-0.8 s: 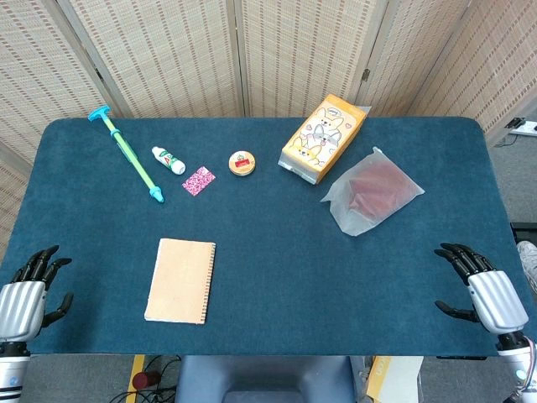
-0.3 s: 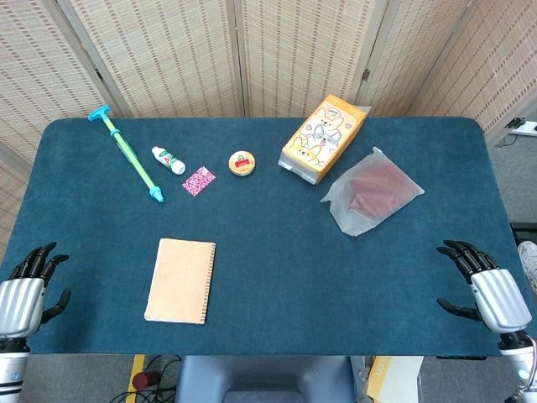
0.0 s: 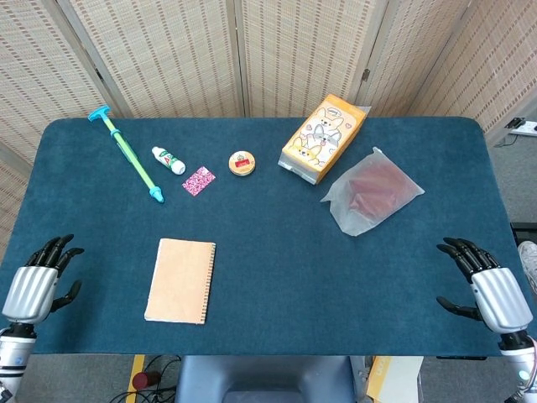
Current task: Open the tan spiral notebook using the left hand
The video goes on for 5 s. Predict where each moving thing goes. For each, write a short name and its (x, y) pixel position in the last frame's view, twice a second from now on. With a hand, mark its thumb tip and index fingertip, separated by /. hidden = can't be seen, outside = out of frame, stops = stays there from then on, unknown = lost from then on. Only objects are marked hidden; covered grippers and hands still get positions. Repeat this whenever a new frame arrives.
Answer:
tan spiral notebook: (180, 280) (180, 280) (180, 280) (180, 280) (180, 280) (182, 280) (186, 279) (195, 275) (201, 271) (202, 272) (187, 272)
left robot hand: (80, 281)/(84, 250) (103, 281)/(115, 247) (120, 286)/(136, 252) (132, 289)/(148, 255) (140, 291)/(157, 257) (148, 292)/(166, 258) (157, 291)/(174, 257) (165, 285)/(180, 254) (175, 284)/(194, 255) (185, 287)/(201, 270) (177, 286)/(190, 277)

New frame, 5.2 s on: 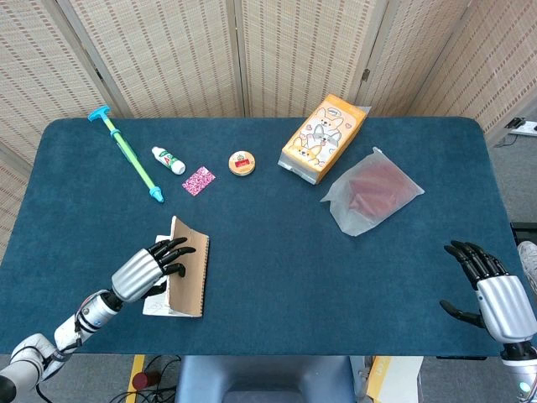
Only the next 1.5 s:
tan spiral notebook: (177, 271) (193, 280) (201, 281) (219, 284)
left robot hand: (169, 285)/(183, 275) (205, 296)/(223, 285) (224, 287)/(244, 248) (172, 262)/(175, 212)
right robot hand: (441, 301)/(444, 247) (447, 304)/(454, 249) (455, 305)/(463, 250) (453, 302)/(460, 247)

